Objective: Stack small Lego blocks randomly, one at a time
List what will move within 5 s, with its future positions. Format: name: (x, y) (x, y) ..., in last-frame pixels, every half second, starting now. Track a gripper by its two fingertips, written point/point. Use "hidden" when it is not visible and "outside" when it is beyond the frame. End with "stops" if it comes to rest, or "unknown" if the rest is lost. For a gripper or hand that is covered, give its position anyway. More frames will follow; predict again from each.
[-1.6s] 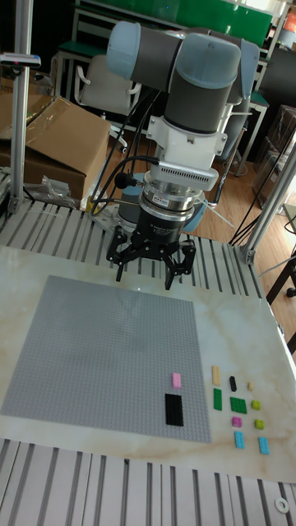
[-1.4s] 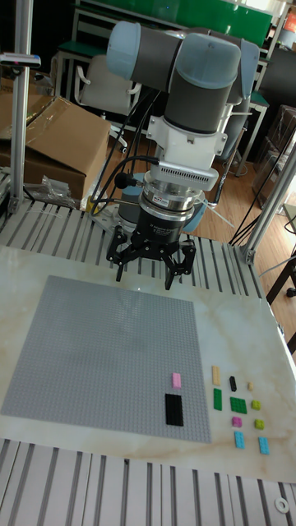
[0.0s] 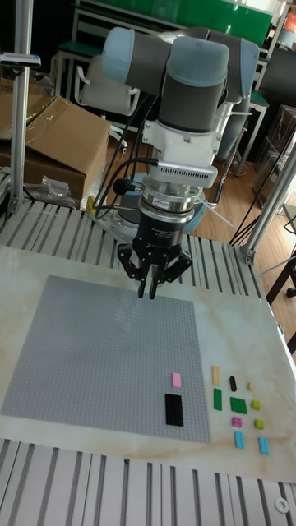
black two-finger gripper: (141, 297)/(152, 299) (147, 303)/(160, 305) (154, 309)/(169, 311) (161, 314)/(178, 317) (173, 327)/(190, 329) (187, 340)/(206, 342) (200, 352)/(222, 354) (214, 363)/(237, 367) (227, 373)/(249, 376) (238, 381)/(259, 385) (240, 385)/(260, 389)

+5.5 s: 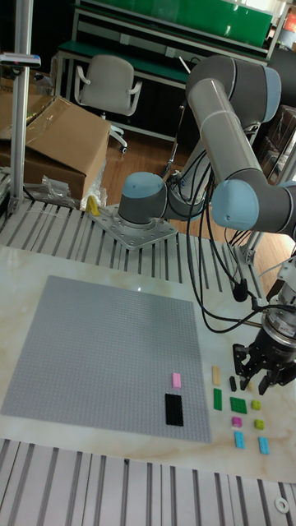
lime green square Lego brick: (256, 405) (256, 405) (256, 405) (256, 405) (256, 405) (256, 405) (257, 405) (257, 405) (259, 401) (258, 397) (253, 392)
black two-finger gripper: (243, 389)/(261, 394) (249, 394)/(267, 399) (255, 399)/(273, 404) (256, 400)/(273, 405) (252, 403)/(270, 408) (251, 405)/(268, 409) (251, 406)/(266, 410) (250, 406)/(265, 410) (253, 403)/(266, 406) (253, 399)/(264, 401) (247, 394)/(258, 397)

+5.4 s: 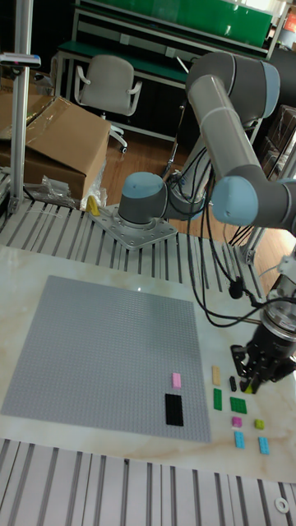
lime green square Lego brick: (248, 389) (227, 382) (206, 374) (192, 371) (179, 369) (170, 368) (170, 372) (170, 376) (167, 377) (167, 379) (168, 381)
black two-finger gripper: (243, 391)/(254, 393) (222, 383)/(233, 386) (200, 376)/(212, 379) (186, 373)/(197, 375) (172, 371)/(184, 373) (164, 370)/(175, 372) (164, 374)/(175, 376) (163, 379)/(175, 380) (161, 380)/(172, 382) (161, 381)/(172, 383) (162, 383)/(173, 385)

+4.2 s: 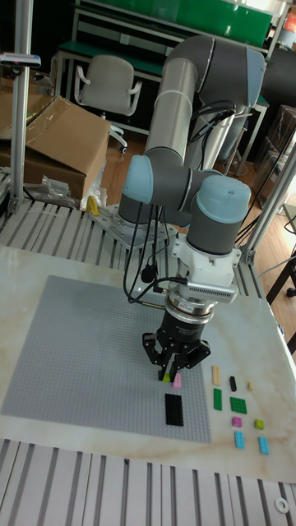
lime green square Lego brick: (166, 378) (167, 380) (167, 381) (167, 382) (166, 382) (166, 382) (166, 378) (165, 373) stops
black two-finger gripper: (160, 380)/(172, 382) (161, 382)/(173, 384) (161, 383)/(172, 385) (161, 384)/(172, 386) (160, 384)/(171, 386) (160, 385)/(171, 386) (159, 380)/(171, 382) (159, 375)/(170, 377) stops

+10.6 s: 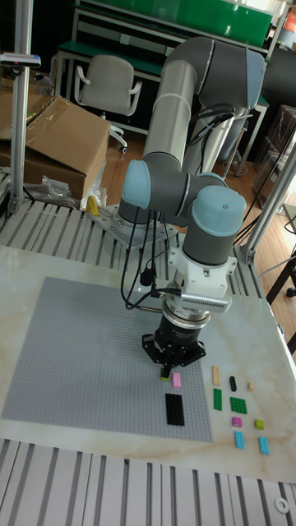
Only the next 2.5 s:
black two-finger gripper: (163, 376)/(166, 377) (163, 376)/(166, 377) (164, 375)/(167, 376) (163, 375)/(166, 376) (159, 378)/(162, 379) (155, 381)/(158, 382)

